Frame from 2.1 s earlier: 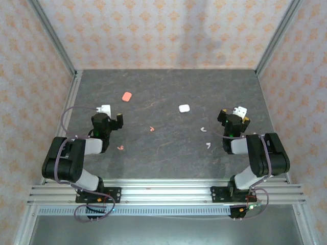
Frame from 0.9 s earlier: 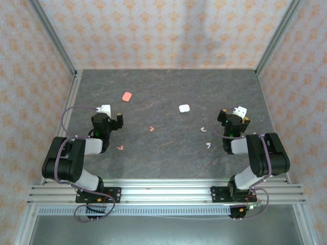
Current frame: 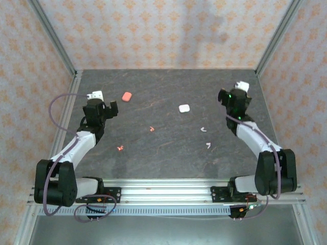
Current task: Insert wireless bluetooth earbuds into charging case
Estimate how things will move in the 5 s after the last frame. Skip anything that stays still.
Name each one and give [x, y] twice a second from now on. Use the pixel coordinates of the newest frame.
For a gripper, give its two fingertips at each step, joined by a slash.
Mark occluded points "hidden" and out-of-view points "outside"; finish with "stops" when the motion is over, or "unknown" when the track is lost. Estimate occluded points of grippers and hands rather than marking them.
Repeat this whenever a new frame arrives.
white charging case: [184, 108] [184, 108] [184, 108] [184, 108] [183, 108] [183, 108] [183, 106] [184, 103] [185, 100] [175, 87] [166, 76]
robot's left gripper: [93, 104]/[112, 102] [98, 116]/[116, 112] [105, 120]/[122, 116] [109, 119]/[126, 116] [118, 115]/[135, 114] [147, 112]/[162, 118] [168, 100]/[179, 105] [177, 96]/[184, 99] [182, 97]/[182, 97] [168, 85]/[169, 85] [165, 75]/[165, 75]
robot's right gripper: [221, 92]/[240, 94] [176, 104]/[192, 99] [176, 112]/[191, 107] [180, 111]/[189, 109] [181, 125]/[190, 124] [177, 111]/[186, 115] [174, 101]/[181, 106] [176, 98]/[183, 103] [175, 96]/[184, 104] [186, 85]/[192, 91] [172, 82]/[176, 86]

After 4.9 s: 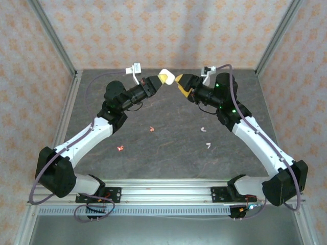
white charging case: [167, 77] [163, 74] [164, 75] [164, 75] [165, 82] [167, 90] [168, 93] [169, 95] [168, 104] [164, 108] [160, 112]
robot's left gripper: [166, 76]/[166, 76] [163, 73]/[163, 73] [164, 75]/[164, 75] [163, 75]/[164, 74] [151, 85]/[157, 87] [157, 94]/[161, 100] [163, 93]/[166, 96] [166, 95]/[166, 95] [165, 106]/[165, 107] [161, 110]/[161, 111] [156, 117]/[157, 117]
robot's right gripper: [174, 83]/[178, 86] [169, 79]/[172, 83] [166, 78]/[169, 81] [167, 78]/[167, 78] [171, 88]/[172, 87] [171, 95]/[172, 94] [171, 94]/[172, 93] [172, 94]/[173, 93] [169, 104]/[172, 101] [171, 107]/[177, 105] [185, 106]/[193, 105]

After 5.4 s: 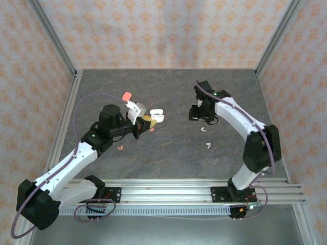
white charging case: [157, 116] [156, 116] [155, 116] [155, 116] [154, 118] [153, 118] [153, 118] stops
white earbud: [203, 130] [202, 131] [200, 132] [198, 133] stops
robot's left gripper: [154, 119]/[154, 120] [152, 120]/[152, 121] [152, 120]/[152, 121] [152, 121]/[152, 121] [151, 121]/[151, 122] [150, 122]/[150, 122] [150, 122]/[150, 122] [150, 123]/[150, 124] stops
robot's right gripper: [191, 120]/[199, 119] [195, 124]/[204, 124] [193, 128]/[202, 130] [191, 128]/[199, 132] [193, 128]/[199, 128] [192, 132]/[198, 130] [189, 134]/[196, 131] [191, 136]/[197, 132] [192, 137]/[197, 134] [191, 131]/[197, 129] [192, 132]/[198, 131]

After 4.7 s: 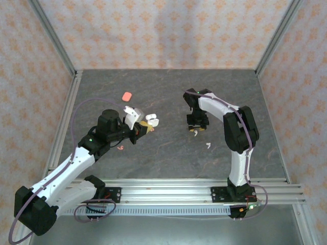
white charging case: [152, 120] [152, 120] [152, 120] [153, 120] [157, 115] stops
robot's left gripper: [150, 125]/[150, 125] [150, 125]/[150, 125] [150, 125]/[150, 125] [151, 124]/[151, 124] [155, 119]/[155, 120] stops
robot's right gripper: [192, 132]/[198, 130] [192, 134]/[198, 133] [193, 133]/[194, 133] [190, 121]/[191, 121] [173, 104]/[174, 104] [159, 107]/[160, 107] [156, 108]/[156, 108] [157, 110]/[157, 109] [156, 112]/[156, 112] [155, 114]/[156, 112] [155, 115]/[157, 110]

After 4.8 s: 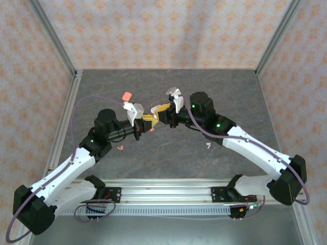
white charging case: [158, 112] [158, 113] [158, 112] [158, 112] [158, 109] [158, 108] [160, 106] [161, 103] [164, 99] [166, 97] [167, 95]
white earbud: hidden hidden hidden [158, 109] [158, 107] [158, 106] [160, 105] [161, 104] [164, 100] [166, 98] [167, 97]
robot's left gripper: [156, 118]/[156, 118] [156, 118]/[156, 118] [156, 118]/[156, 118] [156, 117]/[156, 118] [156, 114]/[156, 114] [156, 113]/[156, 113] [159, 112]/[159, 112] [160, 109]/[161, 112] [162, 104]/[167, 111] [165, 101]/[170, 105] [167, 99]/[170, 102]
robot's right gripper: [155, 115]/[156, 111] [155, 116]/[158, 110] [155, 113]/[160, 105] [167, 92]/[172, 91] [166, 98]/[170, 100] [161, 104]/[165, 108] [158, 104]/[159, 106] [162, 100]/[163, 101] [166, 95]/[167, 96] [168, 95]/[169, 95] [170, 93]/[171, 93]

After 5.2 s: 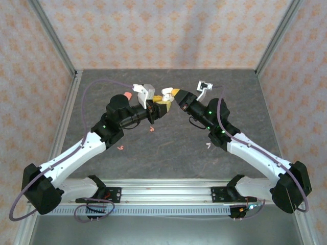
white charging case: [168, 95] [169, 94] [169, 93] [169, 93] [168, 92] [165, 99] [163, 101] [164, 103] [164, 102] [163, 101] [166, 103]
white earbud: [167, 96] [168, 94] [168, 93] [168, 94] [167, 92] [164, 100] [162, 102] [163, 104] [162, 103] [162, 102] [164, 104]
robot's left gripper: [167, 98]/[171, 102] [169, 98]/[170, 100] [169, 97]/[170, 99] [169, 97]/[170, 99] [168, 96]/[170, 98] [169, 100]/[173, 106] [170, 104]/[170, 105] [170, 105]/[172, 108] [171, 104]/[173, 107] [171, 103]/[172, 106] [170, 104]/[174, 112]
robot's right gripper: [171, 93]/[172, 93] [172, 92]/[173, 92] [170, 91]/[172, 91] [168, 92]/[170, 93] [168, 90]/[168, 91] [166, 97]/[167, 97] [169, 100]/[169, 100] [169, 101]/[172, 100] [165, 101]/[167, 100] [166, 99]/[166, 99] [170, 100]/[170, 100]

